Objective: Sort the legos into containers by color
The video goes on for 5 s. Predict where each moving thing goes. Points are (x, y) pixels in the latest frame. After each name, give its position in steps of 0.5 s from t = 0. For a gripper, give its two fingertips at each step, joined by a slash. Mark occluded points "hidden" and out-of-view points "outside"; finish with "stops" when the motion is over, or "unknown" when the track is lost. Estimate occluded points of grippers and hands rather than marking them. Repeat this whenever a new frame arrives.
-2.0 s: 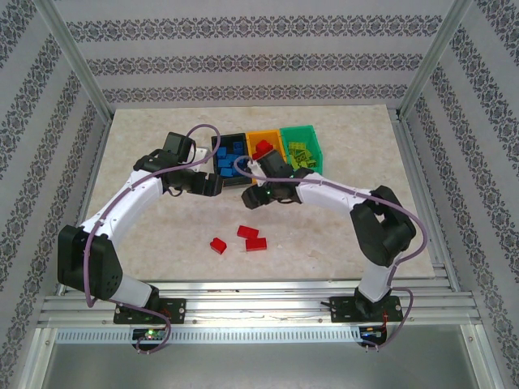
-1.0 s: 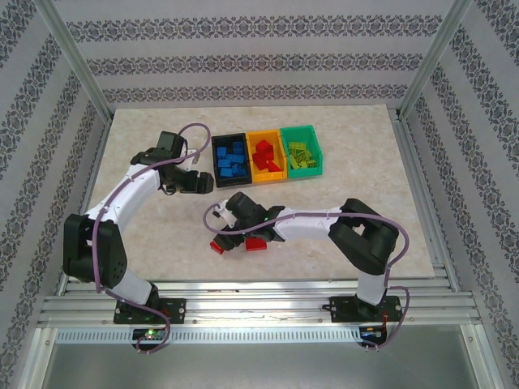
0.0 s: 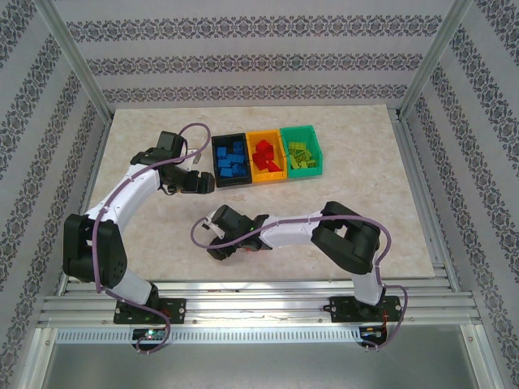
small red lego brick: hidden hidden (237, 194) (249, 177) (265, 154) stops
robot's right gripper: (213, 249)/(223, 237) (215, 243)/(221, 237) (224, 210)/(230, 206) (254, 174)/(260, 172) (264, 146)/(274, 148) (261, 163)/(272, 163) (248, 202)/(259, 197) (244, 234)/(253, 224) (242, 237)/(251, 226) (241, 239)/(249, 228) (243, 235)/(248, 228)

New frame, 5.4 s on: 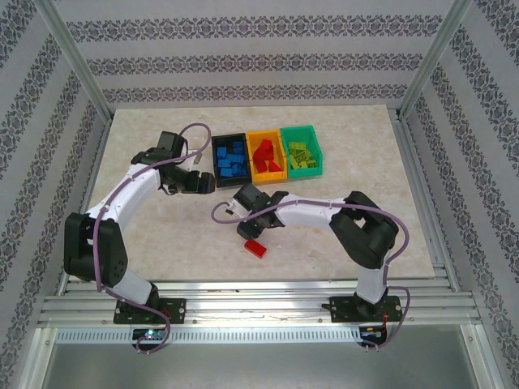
rectangular red lego brick: hidden (251, 197) (258, 176) (264, 154) hidden hidden hidden (264, 168) stops
rectangular red lego brick: (255, 248) (255, 248) (255, 248) (255, 248) (255, 248) (255, 248) hidden hidden hidden hidden (251, 228)
robot's right gripper: (244, 231)/(249, 224) (245, 215)/(252, 208) (257, 168)/(265, 164) (259, 143)/(272, 141) (260, 170)/(274, 167) (252, 210)/(264, 204) (252, 238)/(263, 229) (251, 247)/(262, 236) (252, 254)/(263, 243) (253, 249)/(260, 242) (250, 233)/(258, 227)

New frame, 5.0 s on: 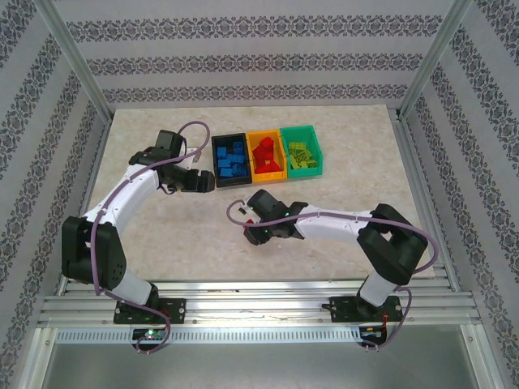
rectangular red lego brick: (251, 228) hidden (262, 217) (262, 217) (263, 200) (264, 178) (265, 156) stops
robot's right gripper: (250, 234)/(258, 228) (262, 192)/(271, 190) (261, 145)/(270, 145) (256, 200)/(269, 196) (257, 226)/(270, 220) (262, 213)/(267, 210) (264, 153)/(270, 152) (268, 155)/(281, 153) (285, 166)/(300, 163) (339, 174)/(368, 180) (343, 178)/(372, 182)

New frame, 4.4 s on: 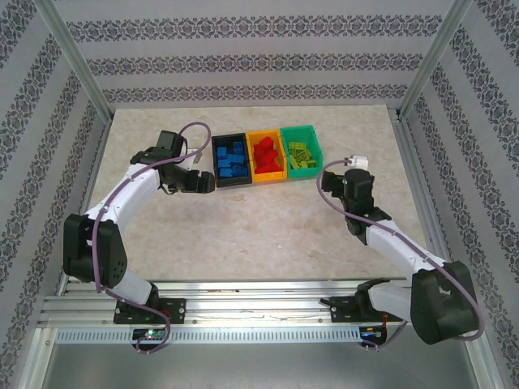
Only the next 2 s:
robot's left gripper: (189, 186)/(211, 187) (189, 186)/(210, 187) (186, 185)/(208, 186) (163, 186)/(192, 186) (153, 192)/(181, 192)
robot's right gripper: (330, 171)/(358, 175) (346, 176)/(375, 181) (336, 173)/(364, 174) stops

